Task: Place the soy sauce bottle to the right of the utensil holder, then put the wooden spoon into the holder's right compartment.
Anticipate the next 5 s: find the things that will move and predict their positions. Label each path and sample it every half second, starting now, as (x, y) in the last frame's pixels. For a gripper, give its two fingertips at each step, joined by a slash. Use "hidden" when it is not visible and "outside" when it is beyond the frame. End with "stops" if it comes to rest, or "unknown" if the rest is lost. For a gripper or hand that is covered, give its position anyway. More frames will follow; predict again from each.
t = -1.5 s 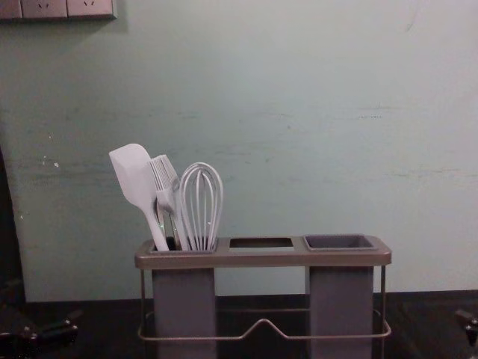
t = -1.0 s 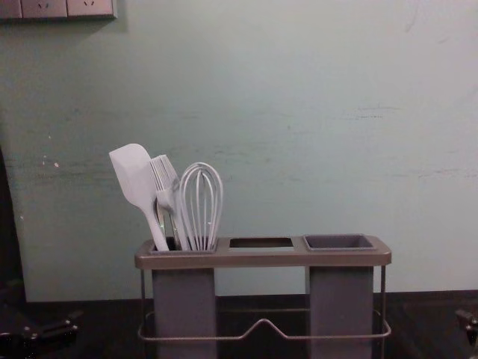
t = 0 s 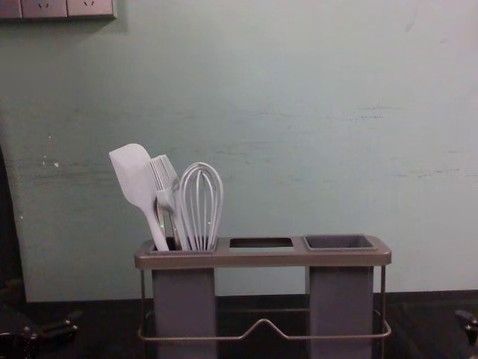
right gripper: (468, 331)/(458, 315) (468, 331)/(458, 315) (468, 331)/(458, 315) (468, 331)/(458, 315) (468, 331)/(458, 315) (469, 331)/(459, 314) (477, 328)/(472, 311) outside outside outside (450, 305)/(477, 298)

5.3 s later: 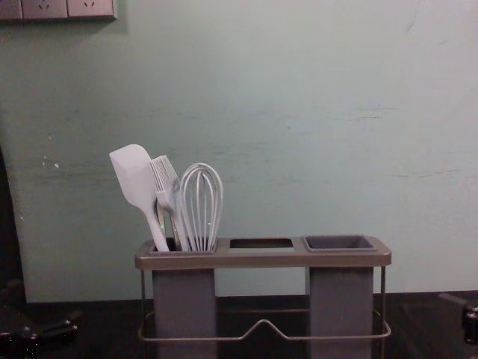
soy sauce bottle with red cap: hidden hidden hidden (477, 352) (477, 308) (462, 302) (441, 303) (425, 300) (421, 300) (417, 304) (417, 304)
right gripper: (441, 303)/(477, 296) (447, 301)/(477, 295) (456, 296)/(477, 291) (471, 285)/(477, 281) (473, 241)/(477, 238) (444, 240)/(472, 235) (417, 243)/(452, 237) (401, 240)/(436, 234) (397, 239)/(433, 232) (400, 203)/(441, 189) (413, 207)/(462, 184)

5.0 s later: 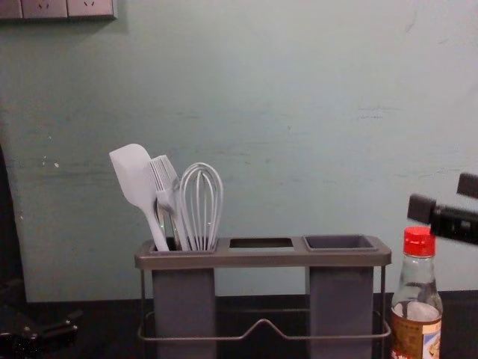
right gripper: (413, 207)/(462, 184) (410, 317)/(450, 311) (405, 347)/(440, 343) (400, 356)/(435, 351) outside outside outside outside outside outside outside

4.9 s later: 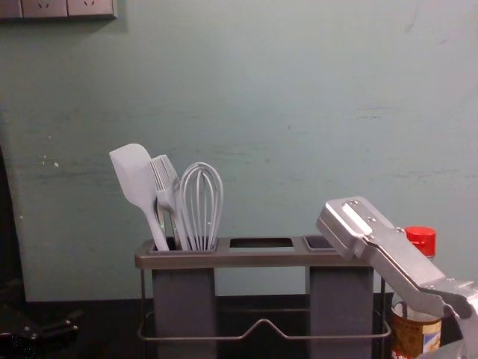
wooden spoon: hidden hidden hidden hidden hidden (350, 356) (395, 340) (422, 291) (410, 233) (401, 201) (401, 193)
right gripper: outside outside outside outside outside (312, 358)/(362, 349) (345, 319)/(405, 286) (365, 235)/(424, 203) (355, 170)/(416, 137) (349, 139)/(411, 107) (349, 130)/(411, 98)

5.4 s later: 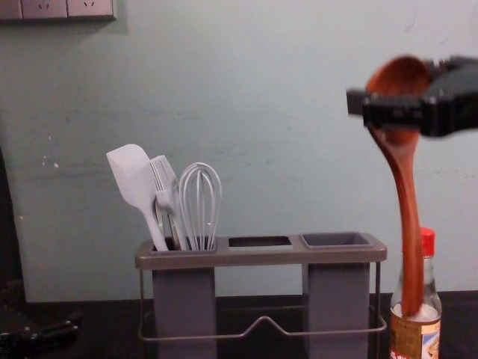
wooden spoon: (403, 165) (365, 117) (344, 120) (337, 177) (329, 224) (318, 245) stops
right gripper: (351, 102)/(412, 72) (320, 56)/(377, 31) (303, 58)/(357, 37) (295, 118)/(347, 93) (294, 157)/(347, 128) (297, 165)/(354, 133) (376, 201)/(427, 170) (462, 238)/(477, 222) (449, 279)/(475, 274) (428, 277)/(462, 277) (424, 276)/(459, 278)

